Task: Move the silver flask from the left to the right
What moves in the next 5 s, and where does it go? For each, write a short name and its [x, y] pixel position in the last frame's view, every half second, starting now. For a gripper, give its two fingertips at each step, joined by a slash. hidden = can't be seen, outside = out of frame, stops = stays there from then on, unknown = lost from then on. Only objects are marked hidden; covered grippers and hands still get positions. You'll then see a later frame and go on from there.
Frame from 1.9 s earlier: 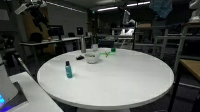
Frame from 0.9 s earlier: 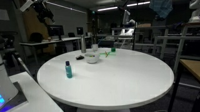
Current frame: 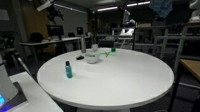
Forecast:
black robot gripper: [56, 24]/[63, 21] [55, 25]/[63, 22] [59, 27]/[67, 24] [64, 30]/[71, 27] [68, 33]/[75, 30] [71, 35]/[78, 33] [76, 37]/[82, 34] [78, 37]/[84, 35] [79, 37]/[85, 35] stops

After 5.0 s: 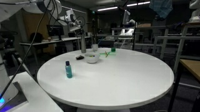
black robot gripper: [79, 38]/[85, 36] [79, 38]/[85, 36] [79, 38]/[85, 36] [80, 39]/[86, 36] [81, 38]/[86, 36] [81, 38]/[86, 36] [81, 38]/[85, 37] [82, 38]/[84, 37] [82, 38]/[84, 37] [81, 35]/[83, 34] [81, 33]/[83, 32]

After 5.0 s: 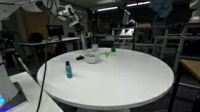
silver metal flask: [84, 41] [85, 39] [88, 37] [90, 36] [93, 36] [95, 36] [95, 36] [95, 38] [96, 41] [97, 38] [101, 34]
black robot gripper: [81, 33]/[83, 32] [84, 31]/[86, 30] [86, 29]/[88, 28] [88, 28]/[90, 27] [91, 27]/[93, 26] [94, 26]/[96, 25] [93, 26]/[96, 25] [94, 28]/[96, 27] [94, 30]/[96, 29] [96, 28]/[98, 27] [99, 23]/[101, 22]

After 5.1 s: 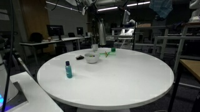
silver metal flask: [102, 33] [107, 32] [109, 33] [111, 35] [110, 38] [109, 40] [108, 41] [108, 43] [107, 45] [106, 47] [106, 48]
black robot gripper: [101, 21]/[102, 21] [105, 20]/[107, 20] [108, 21]/[109, 20] [110, 23]/[111, 22] [109, 25]/[110, 25] [108, 28]/[110, 27] [107, 29]/[109, 28] [107, 31]/[109, 30] [106, 33]/[108, 32] [106, 35]/[108, 34] [106, 35]/[108, 35]

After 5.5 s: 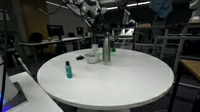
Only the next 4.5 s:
silver metal flask: [107, 48] [107, 49] [108, 51] [108, 51] stops
black robot gripper: [106, 36]/[108, 35] [107, 37]/[109, 37] [107, 38]/[109, 38] [107, 39]/[109, 39] [107, 40]/[109, 39] [107, 41]/[109, 40] [107, 41]/[109, 40] [107, 41]/[109, 40] [107, 39]/[107, 36] [105, 25]/[101, 25]

